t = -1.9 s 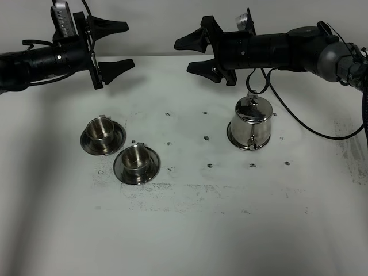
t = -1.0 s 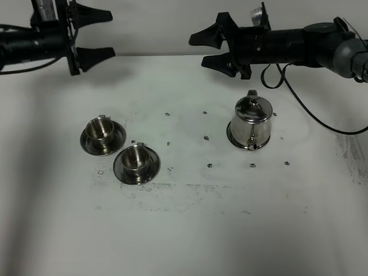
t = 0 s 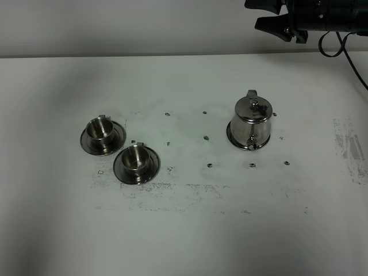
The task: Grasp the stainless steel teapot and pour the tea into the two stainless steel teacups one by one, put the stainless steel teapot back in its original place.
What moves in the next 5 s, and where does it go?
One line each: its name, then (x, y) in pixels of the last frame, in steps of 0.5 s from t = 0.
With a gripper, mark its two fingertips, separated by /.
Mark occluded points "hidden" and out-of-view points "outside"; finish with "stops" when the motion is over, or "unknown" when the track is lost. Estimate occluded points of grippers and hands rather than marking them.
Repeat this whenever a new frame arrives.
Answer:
right gripper: (245, 4)/(255, 25) (246, 0)/(255, 9) (245, 0)/(255, 9) (244, 0)/(254, 10) (243, 0)/(253, 11) (243, 0)/(252, 13) (242, 0)/(252, 14) (236, 3)/(239, 18) (221, 12)/(206, 28) (242, 27)/(218, 44) (253, 42)/(229, 61)

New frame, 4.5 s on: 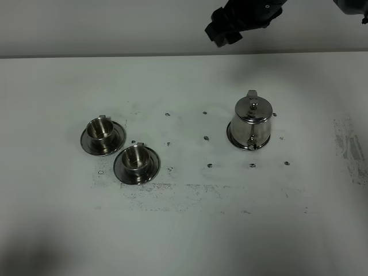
round steel teapot saucer: (248, 133) (248, 133) (248, 133) (248, 133) (249, 133) (250, 132) (253, 132) (254, 133) stops
right gripper: (244, 28)/(220, 45) (254, 43)/(230, 61) (263, 59)/(239, 78) (270, 71)/(246, 91) (274, 77)/(250, 97) (282, 78)/(258, 98) (294, 79)/(270, 99) (302, 84)/(277, 103) (315, 90)/(286, 107) (322, 90)/(293, 106) (329, 90)/(299, 105)

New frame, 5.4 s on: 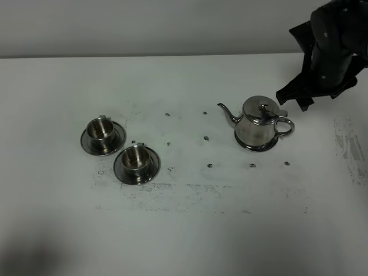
right gripper: (333, 98)/(304, 111) (328, 112)/(299, 119) (327, 122)/(298, 128) (328, 130)/(299, 136) (329, 137)/(300, 144) (329, 142)/(300, 150) (323, 141)/(292, 147) (317, 143)/(286, 149) (338, 145)/(307, 154) (325, 147)/(291, 157) (320, 159)/(282, 167)

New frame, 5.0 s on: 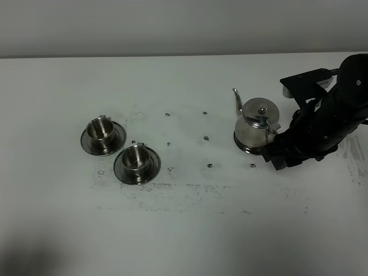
right gripper: (319, 160)/(282, 168) (316, 151)/(281, 162) (313, 142)/(280, 155) (310, 136)/(278, 151) (308, 132)/(276, 147) (305, 129)/(274, 145) (304, 131)/(273, 146) (303, 131)/(273, 146) (294, 134)/(273, 144) (285, 136)/(273, 142) (279, 138)/(275, 141)

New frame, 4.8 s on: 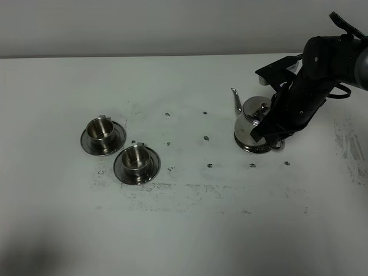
stainless steel teapot: (256, 123) (258, 122) (251, 113) (217, 89) (177, 85) (161, 87) (145, 88) (142, 87) (140, 88) (136, 89) (134, 90)
right gripper: (278, 138)/(274, 141) (282, 137)/(277, 140) (278, 127)/(273, 131) (248, 100)/(243, 104) (205, 90)/(202, 95) (188, 87)/(186, 92) (172, 84)/(171, 88) (167, 81)/(168, 86) (164, 80)/(165, 84) (159, 79)/(161, 84) (156, 77)/(158, 82)

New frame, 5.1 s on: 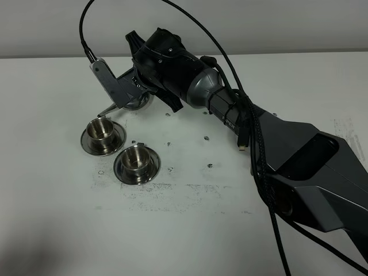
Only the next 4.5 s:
stainless steel teapot: (134, 90) (134, 89) (135, 87) (135, 85) (133, 84) (130, 79) (129, 78) (129, 78) stops
right gripper: (155, 77)/(157, 81) (153, 75)/(156, 79) (153, 72)/(156, 76) (151, 70)/(155, 73) (150, 68)/(153, 71) (147, 62)/(150, 65) (145, 61)/(149, 64) (145, 61)/(148, 64) (143, 62)/(147, 65) (142, 63)/(145, 66)

